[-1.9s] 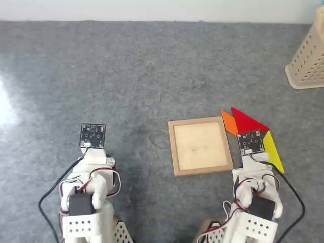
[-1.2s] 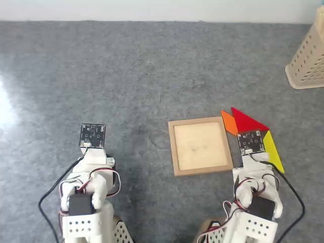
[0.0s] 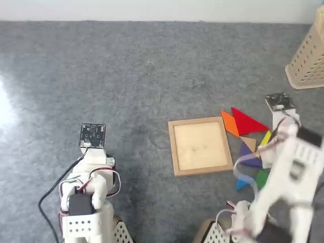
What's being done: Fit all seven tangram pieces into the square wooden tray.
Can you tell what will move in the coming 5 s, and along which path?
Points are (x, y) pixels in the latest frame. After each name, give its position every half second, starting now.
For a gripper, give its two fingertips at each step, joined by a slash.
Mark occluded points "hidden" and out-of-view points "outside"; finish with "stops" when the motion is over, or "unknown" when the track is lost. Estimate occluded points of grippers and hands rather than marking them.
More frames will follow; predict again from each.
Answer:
right gripper: (270, 140)/(276, 140) (263, 149)/(274, 145) (259, 146)/(276, 145) (257, 147)/(276, 146) (259, 151)/(277, 150) (257, 151)/(276, 149) (257, 148)/(275, 148) (261, 147)/(278, 148) (259, 151)/(276, 150) stops

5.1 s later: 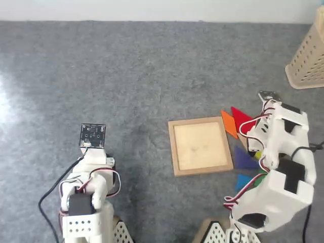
large yellow triangle: (268, 153) (269, 153) (263, 172) (263, 172) (266, 165) (273, 152) (276, 149) stops
green square: (264, 180) (264, 180) (259, 194) (259, 194) hidden (263, 190) stops
right gripper: (258, 152)/(276, 149) (262, 151)/(277, 151) (263, 149)/(274, 150) (264, 156)/(271, 154) (261, 172)/(268, 169) (272, 160)/(280, 157) (278, 155)/(288, 147) (275, 158)/(286, 144) (273, 159)/(285, 144) (276, 158)/(286, 143) (276, 158)/(286, 143)

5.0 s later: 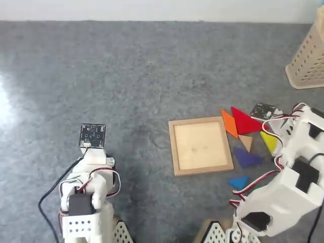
large yellow triangle: (278, 147) (278, 147) (277, 148) (276, 148) (274, 147) (272, 144) (273, 143) (278, 141) (279, 136) (242, 129) (202, 133)
right gripper: (276, 158)/(286, 143) (276, 158)/(286, 143) (275, 159)/(286, 145) (274, 159)/(285, 148) (269, 155)/(283, 147) (263, 149)/(279, 143) (263, 146)/(280, 142) (269, 140)/(284, 140) (271, 136)/(285, 134) (236, 132)/(248, 126) (200, 140)/(204, 126)

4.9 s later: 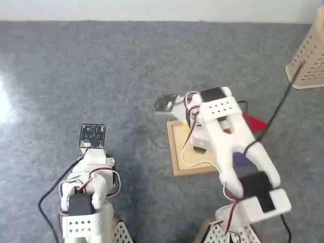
large yellow triangle: (204, 132) (196, 134) (195, 134) (195, 134) (195, 133) (197, 130) stops
right gripper: (201, 140)/(206, 126) (197, 142)/(199, 127) (197, 143)/(199, 126) (201, 125)/(209, 112) (202, 134)/(210, 126) (205, 136)/(212, 130) (232, 131)/(240, 127) (250, 154)/(259, 150) (255, 181)/(265, 174) (255, 189)/(266, 181) (262, 179)/(273, 173)

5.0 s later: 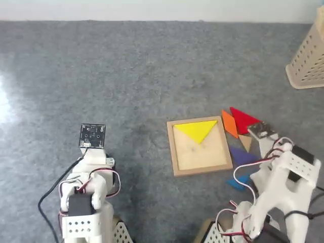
large red triangle: (247, 123) (247, 123) (247, 123) (250, 121) (254, 121) (259, 122) (265, 124) (271, 126) (277, 127) (279, 128) (285, 124)
orange parallelogram: (230, 124) (230, 124) (230, 124) (233, 120) (235, 119) stops
right gripper: (262, 179)/(273, 173) (274, 143)/(287, 139) (242, 126)/(255, 116) (242, 127)/(254, 114) (245, 124)/(260, 115) (250, 120)/(267, 117) (256, 123)/(273, 119) (263, 126)/(278, 121) (268, 129)/(283, 122) (270, 131)/(284, 123) (277, 127)/(290, 120)

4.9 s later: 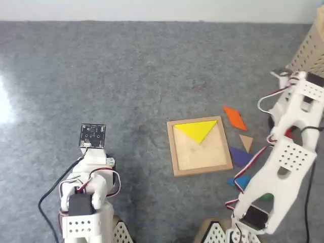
large red triangle: (286, 127) (282, 116) (233, 119) (189, 135) (186, 142) (186, 144) (187, 146) stops
right gripper: (278, 130)/(291, 123) (275, 118)/(288, 112) (227, 120)/(240, 114) (181, 134)/(195, 129) (178, 142)/(192, 136) (178, 143)/(193, 138) (179, 145)/(193, 139) (183, 135)/(198, 130) (188, 137)/(199, 133) (184, 145)/(193, 141) (187, 134)/(195, 130)

